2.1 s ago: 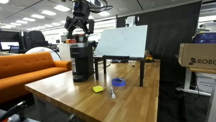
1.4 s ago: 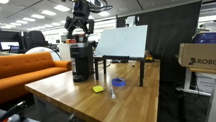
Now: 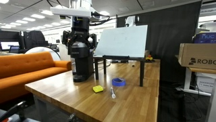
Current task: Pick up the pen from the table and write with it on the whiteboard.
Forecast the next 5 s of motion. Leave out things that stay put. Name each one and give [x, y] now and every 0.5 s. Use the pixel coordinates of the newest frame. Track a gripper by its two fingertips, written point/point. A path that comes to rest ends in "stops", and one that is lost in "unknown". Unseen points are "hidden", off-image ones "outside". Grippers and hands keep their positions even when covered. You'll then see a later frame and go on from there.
gripper: [89, 57]/[71, 55] [103, 61]/[85, 60] [110, 74]/[92, 74] [110, 76]/[93, 75] [109, 76]/[92, 76] [106, 82]/[89, 81] [110, 82]/[94, 83] [114, 85]/[99, 86] [118, 92]/[103, 94] [120, 93]/[105, 96] [119, 95]/[104, 97]

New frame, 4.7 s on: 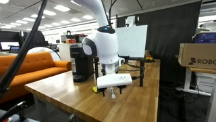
white marker pen: [113, 93] [112, 93] [112, 93] [111, 91] [108, 87] [106, 82] [105, 80] [104, 79] [103, 78] [105, 77] [109, 77]
gripper: [120, 94]/[105, 96] [118, 95]/[103, 98] [117, 95]/[105, 98] [113, 96]/[109, 96] [114, 96]/[110, 97] [110, 89]/[107, 89] [104, 80]/[101, 81] [101, 83]/[98, 84] [104, 82]/[101, 82] [107, 84]/[104, 84] [110, 88]/[107, 88]

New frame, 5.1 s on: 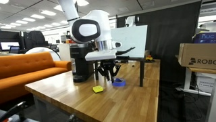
white marker pen: [110, 77] [116, 53] [111, 42] [109, 39] [111, 40] [115, 41] [119, 42] [122, 42] [125, 40] [119, 40] [109, 42]
gripper: [113, 83]/[110, 83] [118, 52]/[115, 52] [113, 41]/[110, 41] [111, 38]/[109, 38] [113, 40]/[110, 40] [111, 41]/[109, 41] [116, 43]/[113, 44] [125, 43]/[122, 44] [126, 40]/[124, 41] [121, 41]/[118, 42] [110, 43]/[107, 44]

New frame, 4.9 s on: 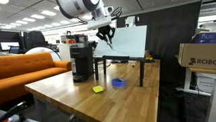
white marker pen: [109, 42] [105, 43] [113, 41] [117, 40] [111, 40] [101, 41] [105, 46] [113, 47] [120, 45] [125, 46] [118, 45]
gripper: [111, 43]/[108, 43] [107, 44]/[105, 44] [116, 43]/[113, 43] [120, 42]/[118, 43] [115, 44]/[113, 45] [101, 43]/[99, 44] [108, 52]/[106, 53] [112, 51]/[110, 51] [122, 49]/[120, 49] [128, 51]/[125, 51] [121, 50]/[118, 50]

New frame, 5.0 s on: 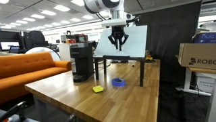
white marker pen: [118, 45] [115, 45] [110, 44] [104, 43] [92, 41] [95, 56] [99, 71] [103, 85] [109, 91] [115, 98] [120, 103]
gripper: [121, 50]/[118, 50] [117, 50]/[115, 50] [112, 49]/[109, 49] [106, 47]/[104, 47] [95, 44]/[92, 44] [87, 59]/[83, 59] [96, 70]/[92, 70] [106, 90]/[102, 90] [113, 99]/[109, 99] [120, 96]/[113, 97] [121, 87]/[107, 87]

